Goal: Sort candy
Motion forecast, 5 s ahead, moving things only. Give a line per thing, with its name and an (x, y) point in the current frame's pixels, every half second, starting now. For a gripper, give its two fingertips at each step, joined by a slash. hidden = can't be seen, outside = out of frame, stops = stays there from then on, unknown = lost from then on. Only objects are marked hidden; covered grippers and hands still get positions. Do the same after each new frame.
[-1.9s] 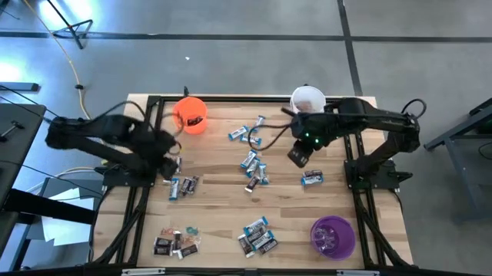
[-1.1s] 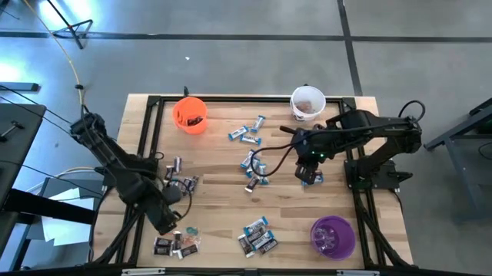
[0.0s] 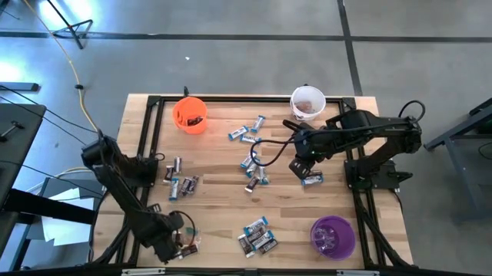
robot's left gripper: (160, 229)/(163, 236) (168, 223)/(170, 230) (168, 226)/(169, 228) (172, 225)/(172, 225) (200, 192)/(200, 192) (227, 162)/(227, 162) (233, 148)/(233, 148) (234, 144)/(234, 144) (241, 148)/(241, 148) (249, 151)/(249, 151) (246, 154)/(246, 154)
robot's right gripper: (296, 162)/(300, 157) (297, 164)/(301, 159) (297, 164)/(301, 159) (296, 155)/(299, 149) (285, 152)/(287, 146) (269, 153)/(272, 146) (256, 146)/(259, 140) (240, 150)/(244, 144) (239, 150)/(242, 144) (241, 152)/(244, 145) (245, 149)/(248, 142)

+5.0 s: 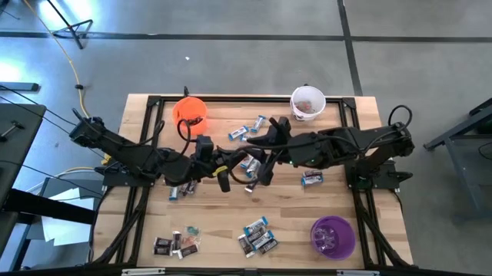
orange candy in clear wrapper: hidden hidden hidden hidden hidden (281, 133) hidden hidden hidden (306, 107) (305, 107)
robot's left gripper: (246, 154)/(246, 154) (246, 153)/(246, 153) (246, 152)/(246, 152) (246, 153)/(246, 154) (248, 162)/(250, 170) (245, 168)/(247, 175) (244, 165)/(247, 173) (239, 144)/(243, 152) (213, 111)/(218, 118) (204, 100)/(210, 107) (192, 158)/(196, 162)
robot's right gripper: (245, 149)/(248, 142) (244, 151)/(247, 145) (243, 150)/(245, 146) (244, 151)/(244, 151) (244, 153)/(244, 153) (280, 128)/(280, 128) (313, 93)/(313, 93) (322, 72)/(322, 72) (310, 81)/(310, 81) (312, 89)/(318, 86) (292, 120)/(296, 116)

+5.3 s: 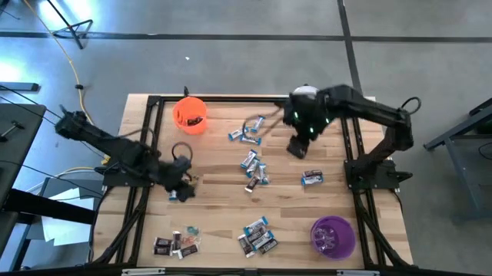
teal candy in clear wrapper: (192, 231) (192, 231) (192, 231) (192, 231) hidden hidden hidden (208, 204) (229, 163) (234, 136) (238, 134)
robot's left gripper: (189, 192)/(194, 196) (178, 224)/(182, 229) (178, 223)/(176, 231) (186, 223)/(185, 231) (188, 224)/(187, 232) (189, 223)/(189, 228) (191, 224)/(191, 225) (204, 207)/(204, 207) (227, 167)/(227, 167) (235, 139)/(235, 139) (237, 137)/(237, 137)
robot's right gripper: (292, 148)/(295, 143) (298, 174)/(301, 167) (298, 174)/(302, 168) (296, 167)/(301, 162) (296, 168)/(301, 162) (296, 168)/(301, 162) (295, 167)/(300, 161) (291, 165)/(296, 159) (270, 163)/(273, 156) (261, 149)/(265, 142) (248, 142)/(253, 134)

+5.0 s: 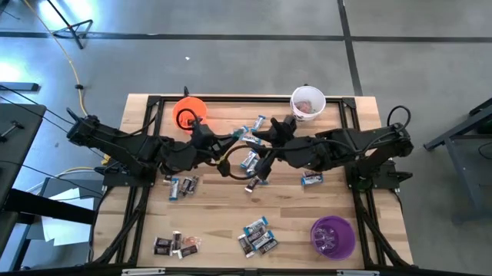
teal candy in clear wrapper: (238, 134) (238, 137) hidden hidden hidden hidden hidden hidden hidden hidden (312, 107)
robot's left gripper: (237, 137)/(237, 137) (240, 141)/(240, 141) (241, 142)/(241, 142) (241, 147)/(242, 148) (239, 145)/(243, 153) (227, 130)/(234, 138) (218, 118)/(226, 125) (196, 89)/(205, 94) (184, 77)/(193, 82) (188, 76)/(196, 82) (203, 145)/(207, 150)
robot's right gripper: (248, 142)/(253, 134) (241, 140)/(246, 133) (237, 143)/(240, 138) (237, 144)/(238, 144) (244, 144)/(244, 144) (288, 121)/(288, 121) (316, 95)/(316, 95) (312, 80)/(312, 80) (311, 80)/(311, 80) (311, 86)/(318, 83) (292, 125)/(297, 119)

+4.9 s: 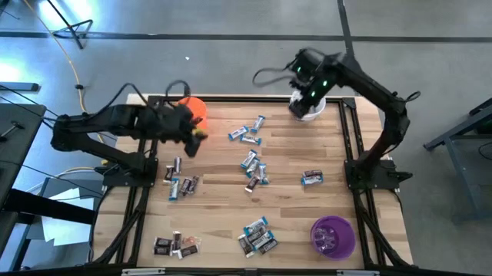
robot's left gripper: (203, 131)/(207, 136) (197, 199)/(202, 204) (184, 229)/(186, 238) (185, 232)/(183, 241) (186, 240)/(186, 248) (186, 241)/(185, 250) (185, 237)/(185, 245) (186, 238)/(186, 238) (192, 245)/(192, 245) (206, 238)/(206, 238) (224, 204)/(224, 204)
robot's right gripper: (295, 115)/(300, 110) (296, 161)/(299, 153) (298, 178)/(302, 170) (296, 180)/(302, 173) (297, 181)/(304, 175) (298, 181)/(304, 174) (298, 181)/(304, 175) (296, 178)/(302, 171) (299, 184)/(305, 177) (289, 180)/(295, 173) (273, 195)/(277, 185)

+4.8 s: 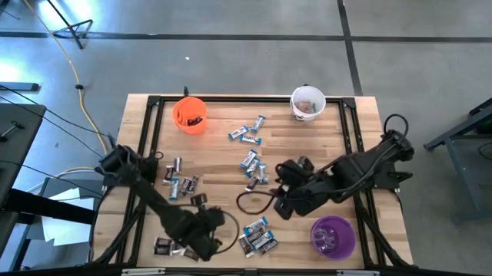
pink candy in clear wrapper: hidden hidden hidden (250, 164) (252, 167) (254, 168) (271, 158) (292, 145) (314, 127) (328, 98) (311, 89)
robot's left gripper: (215, 218)/(215, 219) (236, 188)/(236, 188) (245, 171)/(245, 171) (245, 166)/(245, 167) (249, 170)/(249, 170) (250, 170)/(250, 170) (248, 172)/(250, 175) (241, 164)/(246, 172) (229, 146)/(235, 154) (211, 115)/(218, 121) (163, 60)/(173, 64)
robot's right gripper: (272, 191)/(277, 182) (274, 190)/(278, 180) (260, 180)/(264, 169) (253, 173)/(258, 162) (253, 171)/(257, 161) (254, 170)/(254, 169) (254, 171)/(254, 171) (271, 158)/(271, 158) (314, 130)/(314, 130) (332, 101)/(332, 101) (309, 90)/(309, 90)

